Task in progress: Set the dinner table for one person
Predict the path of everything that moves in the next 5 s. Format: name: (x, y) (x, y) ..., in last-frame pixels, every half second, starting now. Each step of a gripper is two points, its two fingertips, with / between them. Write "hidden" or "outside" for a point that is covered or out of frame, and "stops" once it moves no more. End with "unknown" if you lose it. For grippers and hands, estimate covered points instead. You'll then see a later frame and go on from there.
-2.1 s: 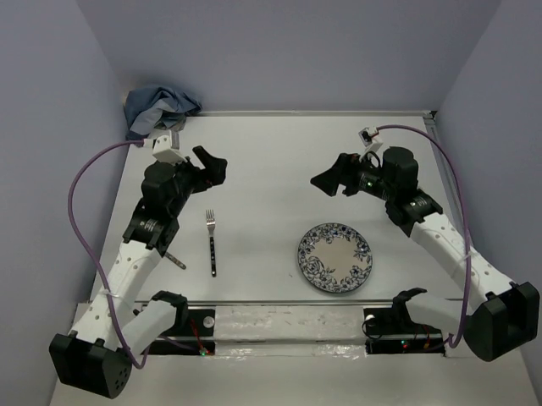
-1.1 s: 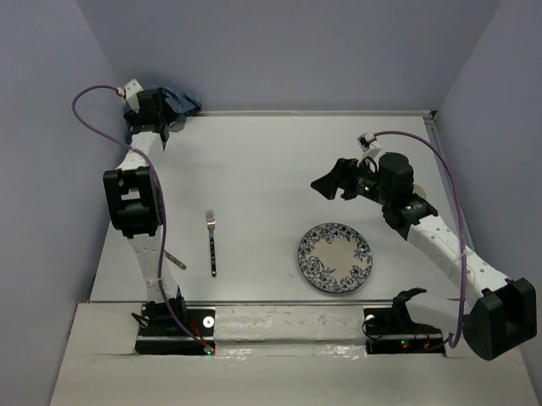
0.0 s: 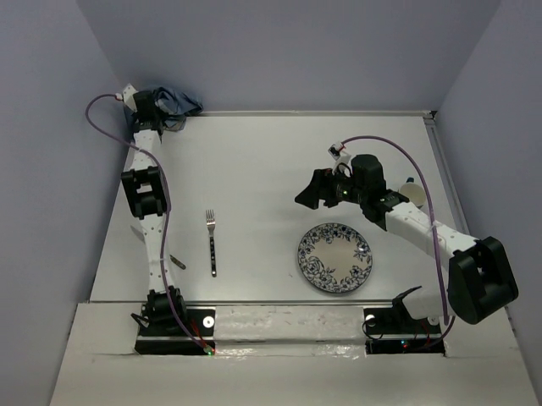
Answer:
blue and tan striped placemat: (161, 110) (195, 120) (258, 150) (266, 154) (266, 151) (266, 148) (268, 157) (273, 167) (273, 167) (273, 166) (274, 159)
robot's left gripper: (160, 114)/(160, 114) (227, 126)/(227, 126) (281, 135)/(292, 131) (232, 131)/(251, 123) (200, 146)/(212, 137) (203, 141)/(214, 133) (210, 155)/(221, 146) (210, 139)/(225, 129) (211, 144)/(225, 136) (219, 143)/(221, 141) (211, 135)/(211, 135)
robot's right gripper: (294, 200)/(309, 195) (298, 188)/(315, 184) (301, 173)/(320, 170) (300, 185)/(305, 185) (244, 188)/(256, 184) (253, 191)/(256, 189) (291, 197)/(291, 197) (329, 194)/(329, 194) (324, 194)/(324, 194) (323, 194)/(323, 194) (329, 175)/(329, 175)

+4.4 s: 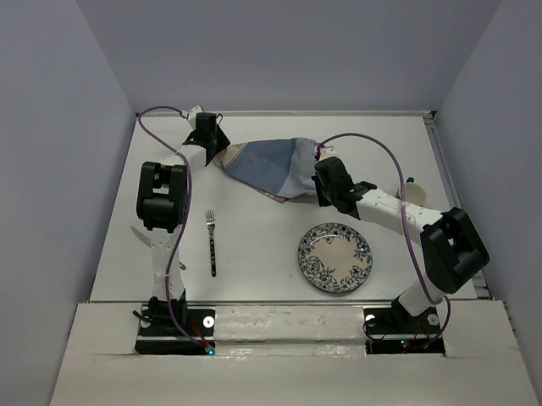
blue and tan striped placemat: (273, 167) (274, 161) (275, 155) (270, 156) (279, 91) (272, 145) (273, 164) (273, 166) (276, 169) (278, 173) (279, 173)
robot's left gripper: (217, 145)/(225, 140) (215, 141)/(215, 141) (187, 105)/(187, 105) (184, 89)/(184, 89) (190, 60)/(190, 60) (208, 165)/(209, 164) (196, 191)/(206, 180) (194, 200)/(206, 188) (200, 208)/(212, 199) (200, 219)/(211, 211) (185, 183)/(196, 176)
robot's right gripper: (323, 194)/(323, 194) (326, 187)/(326, 187) (358, 125)/(358, 125) (366, 90)/(366, 90) (374, 51)/(374, 51) (354, 165)/(354, 165) (353, 186)/(363, 188) (347, 191)/(357, 194) (348, 203)/(348, 203) (348, 206)/(360, 210) (253, 222)/(254, 221)

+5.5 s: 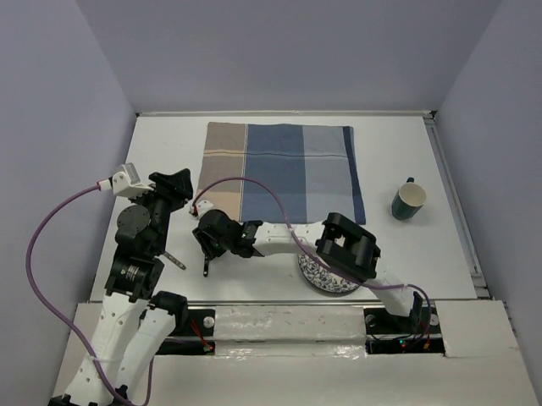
dark-handled fork: (207, 243) (193, 252) stops
robot's left gripper: (172, 176)/(187, 169) (171, 176)/(186, 169) (174, 179)/(190, 171) (201, 217)/(214, 208) (205, 218)/(219, 209) (211, 215)/(217, 212) (214, 216)/(214, 216) (214, 208)/(238, 198) (290, 244)/(310, 248) (302, 253)/(316, 256) (308, 254)/(310, 254)
robot's right gripper: (204, 249)/(211, 244) (197, 258)/(198, 256) (208, 256)/(218, 246) (316, 202)/(321, 202) (344, 198)/(355, 200) (354, 205)/(364, 209) (356, 209)/(366, 213) (351, 190)/(367, 195) (343, 198)/(358, 200) (342, 201)/(355, 202) (343, 204)/(356, 204)

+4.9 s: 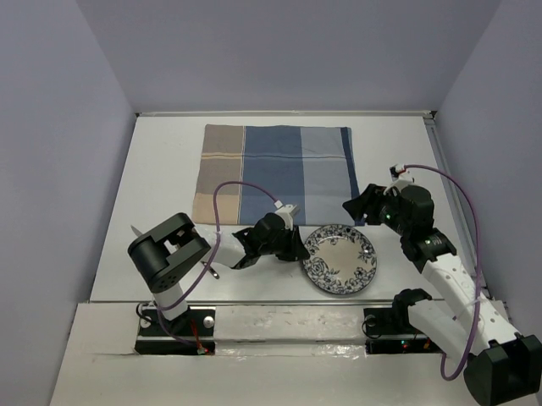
blue floral plate: (340, 260) (335, 264) (305, 220) (281, 167) (273, 167) (267, 169) stops
dark green mug: hidden hidden hidden hidden hidden hidden (408, 200) (408, 200) (408, 201) (407, 200) (402, 187)
robot's left gripper: (307, 254)/(309, 255) (304, 254)/(306, 254) (277, 211)/(279, 210) (253, 165)/(254, 164) (246, 164)/(247, 163) (236, 169)/(246, 162) (223, 176)/(241, 164) (224, 165)/(245, 160) (210, 172)/(237, 177) (202, 180)/(231, 186) (199, 180)/(229, 186)
robot's right gripper: (342, 204)/(355, 205) (343, 204)/(356, 205) (348, 198)/(364, 199) (346, 199)/(361, 200) (345, 200)/(360, 201) (350, 198)/(366, 200) (378, 185)/(394, 190) (396, 184)/(412, 191) (395, 188)/(404, 191) (401, 190)/(401, 190) (396, 176)/(396, 176)

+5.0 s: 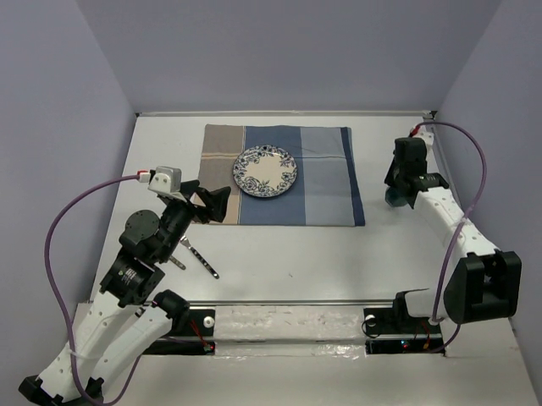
dark green mug: (402, 187) (371, 149) (345, 131) (335, 132) stops
dark-handled fork: (196, 252) (196, 252) (196, 252) (196, 252) (196, 252) (196, 252) (196, 252) (196, 252) (195, 251) (195, 244) (202, 226)
robot's left gripper: (199, 180)/(229, 186) (194, 180)/(224, 184) (189, 180)/(220, 183) (186, 179)/(217, 181) (185, 179)/(216, 180) (151, 181)/(183, 174) (134, 188)/(164, 175) stops
robot's right gripper: (396, 176)/(396, 176) (362, 136)/(362, 136) (333, 122)/(333, 122) (325, 125)/(325, 125) (319, 121)/(330, 119) (264, 143)/(278, 137) (208, 245)/(217, 235) (197, 265)/(204, 256) (203, 256)/(205, 254) (207, 252)/(208, 251) (206, 233)/(208, 232)

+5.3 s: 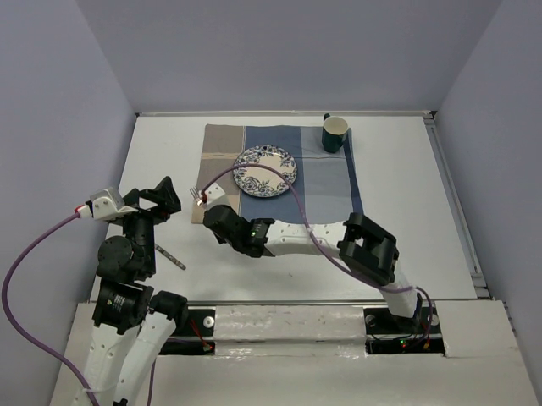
dark-handled fork: (210, 213) (222, 194) (218, 174) (217, 164) (223, 168) (223, 171) stops
table knife: (158, 247) (158, 247) (158, 247) (158, 247) (158, 247) (158, 247) (158, 247) (158, 247) (161, 248) (173, 236) (201, 197)
robot's left gripper: (136, 188)/(167, 176) (137, 187)/(167, 176) (144, 186)/(174, 176) (156, 186)/(186, 182) (159, 187)/(188, 183) (158, 186)/(187, 183) (142, 189)/(172, 180) (123, 190)/(153, 175) (125, 188)/(156, 174) (127, 187)/(157, 174) (133, 185)/(163, 176)
robot's right gripper: (217, 224)/(219, 223) (228, 206)/(230, 205) (234, 176)/(235, 176) (217, 175)/(219, 175) (223, 176)/(225, 176) (218, 176)/(227, 177) (197, 185)/(208, 182) (169, 264)/(177, 248) (178, 262)/(181, 255) (195, 256)/(195, 256) (267, 185)/(267, 185)

